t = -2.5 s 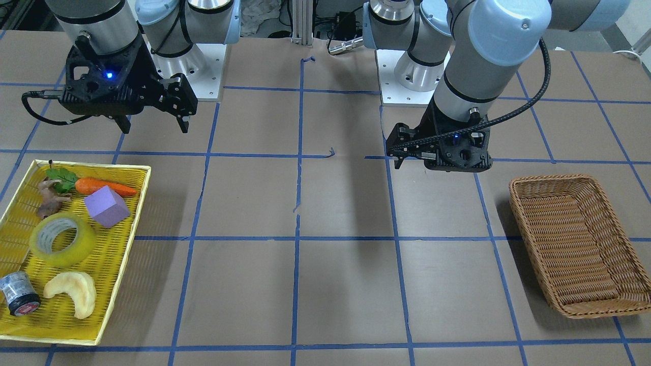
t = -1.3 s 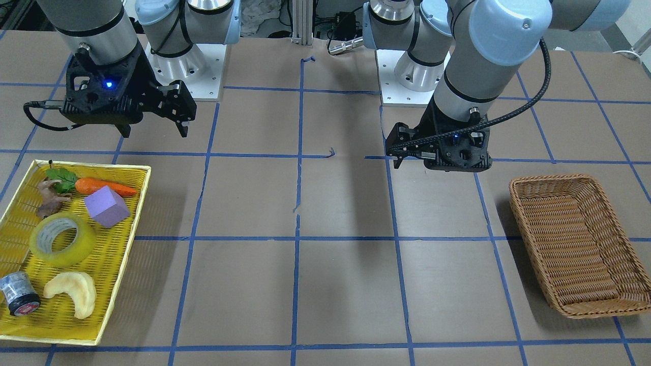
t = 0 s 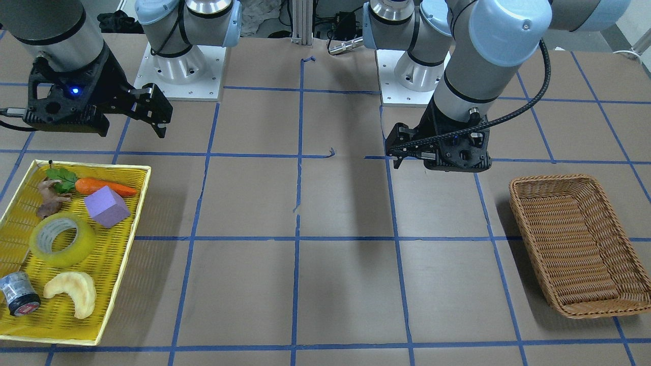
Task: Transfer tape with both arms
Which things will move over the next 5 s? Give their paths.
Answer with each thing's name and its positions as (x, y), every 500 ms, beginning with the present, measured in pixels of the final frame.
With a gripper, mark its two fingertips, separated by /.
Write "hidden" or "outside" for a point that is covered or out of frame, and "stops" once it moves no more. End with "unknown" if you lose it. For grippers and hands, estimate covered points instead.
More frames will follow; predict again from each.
yellow tape roll: (62, 240) (62, 240) (62, 240) (62, 240) (62, 240) (62, 240) (57, 238) (52, 237) (73, 241) (132, 255) (195, 275)
robot's right gripper: (162, 134)/(110, 133) (162, 135)/(109, 135) (134, 154)/(81, 166) (82, 200)/(34, 215) (58, 233)/(13, 254) (54, 240)/(10, 261) (61, 236)/(32, 250) (46, 242)/(36, 247) (25, 250)/(14, 255) (92, 264)/(80, 269) (173, 288)/(162, 292)

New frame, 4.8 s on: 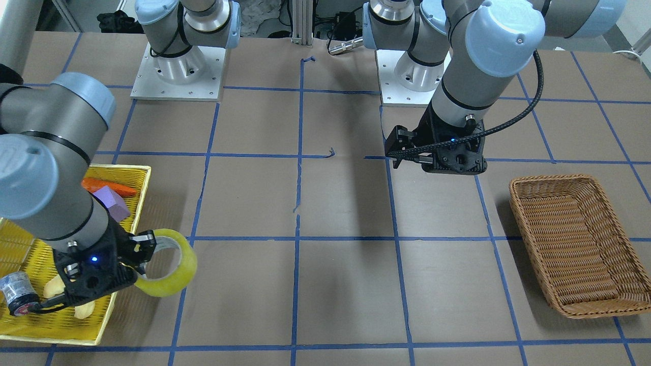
yellow tape roll: (165, 262) (233, 292) (269, 308) (285, 316) (299, 322) stops
robot's left gripper: (441, 168)/(396, 165) (443, 168)/(398, 166) (443, 169)/(399, 166) (443, 169)/(399, 166) (443, 169)/(399, 166) (445, 180)/(400, 177) (436, 230)/(388, 224) (393, 281)/(344, 274) (365, 318)/(319, 311) (352, 337)/(310, 331) (335, 330)/(295, 324)
robot's right gripper: (142, 270)/(131, 275) (214, 305)/(204, 309) (271, 308)/(261, 310) (283, 319)/(273, 321) (288, 319)/(270, 322) (287, 283)/(241, 289) (222, 213)/(171, 216) (196, 146)/(143, 148) (189, 136)/(134, 138) stops

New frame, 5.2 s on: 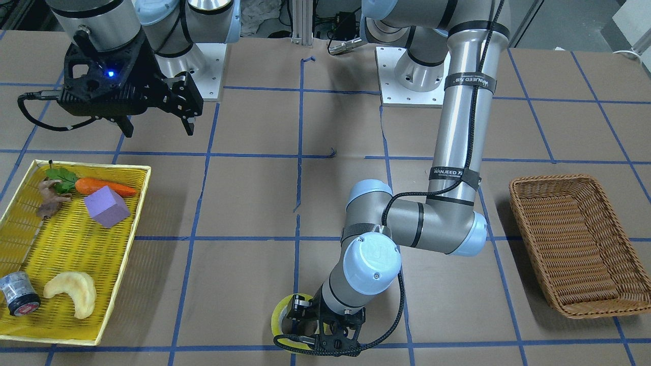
yellow tape roll: (299, 322) (330, 307) (362, 291) (427, 268) (527, 238) (574, 226) (572, 230) (568, 236) (564, 240) stops
robot's left gripper: (334, 327)/(296, 320) (321, 316)/(311, 314) (349, 304)/(339, 303) (450, 270)/(440, 269) (548, 244)/(539, 243) (596, 232)/(586, 231) (585, 242)/(576, 241) (607, 246)/(575, 242) (593, 241)/(553, 237) (522, 215)/(482, 215) (461, 190)/(418, 190)

